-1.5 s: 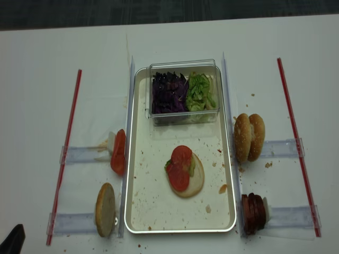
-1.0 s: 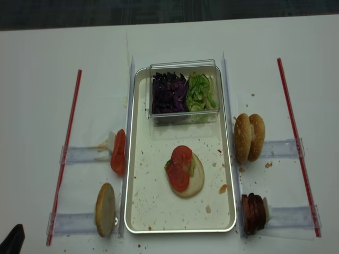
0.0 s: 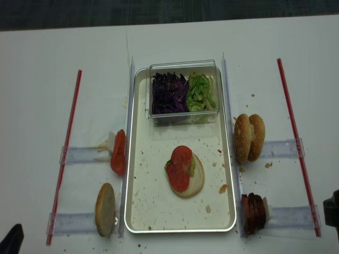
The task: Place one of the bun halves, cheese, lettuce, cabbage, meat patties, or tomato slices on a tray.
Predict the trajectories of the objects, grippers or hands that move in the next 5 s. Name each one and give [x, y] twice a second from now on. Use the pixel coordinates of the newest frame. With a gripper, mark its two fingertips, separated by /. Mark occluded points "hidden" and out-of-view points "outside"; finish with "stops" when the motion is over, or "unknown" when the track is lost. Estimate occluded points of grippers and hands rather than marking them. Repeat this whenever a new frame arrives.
robot's right gripper: outside outside outside [324, 208]/outside [279, 205]/[313, 201] [236, 212]/[266, 206] [227, 214]/[256, 207] [226, 217]/[255, 210] [224, 218]/[252, 212] [219, 217]/[247, 210] [221, 215]/[249, 208]

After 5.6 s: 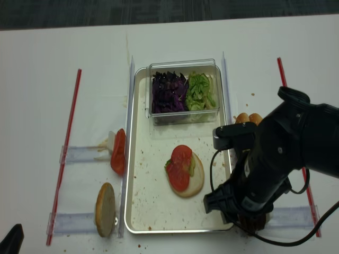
round meat slice: [246, 214] [246, 214] [246, 214] [246, 214] [246, 213] [246, 212] [246, 208] [245, 204] [242, 191] [239, 173] [237, 155]
robot's right gripper: [225, 217]/[248, 211] [239, 216]/[257, 211] [250, 214]/[257, 212] [250, 212]/[257, 210] [249, 207]/[255, 205] [247, 205]/[254, 203] [244, 200]/[250, 198] [244, 196]/[250, 194] [244, 189]/[251, 187] [262, 154]/[268, 152] [245, 148]/[252, 146]

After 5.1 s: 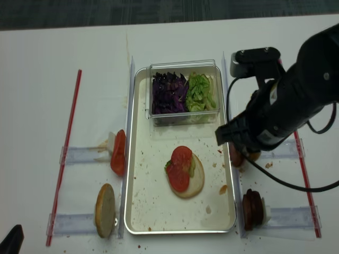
round meat slice: [236, 152] [208, 158] [180, 165] [177, 168] [180, 171] [182, 171] stops
robot's right gripper: [230, 148]/[236, 146] [172, 141]/[178, 141] [164, 162]/[169, 162] [165, 165]/[170, 164] [167, 166]/[174, 165] [163, 173]/[192, 168] [157, 149]/[189, 143] [172, 138]/[205, 128] [211, 138]/[241, 118] [286, 113]/[323, 105] [321, 114]/outside

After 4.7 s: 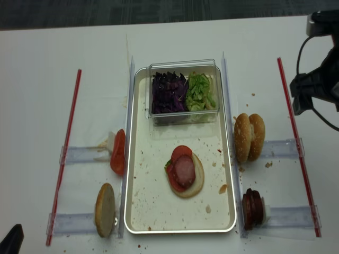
robot's right gripper: [318, 110]/outside [321, 121]/outside [333, 179]/outside outside outside outside outside stops

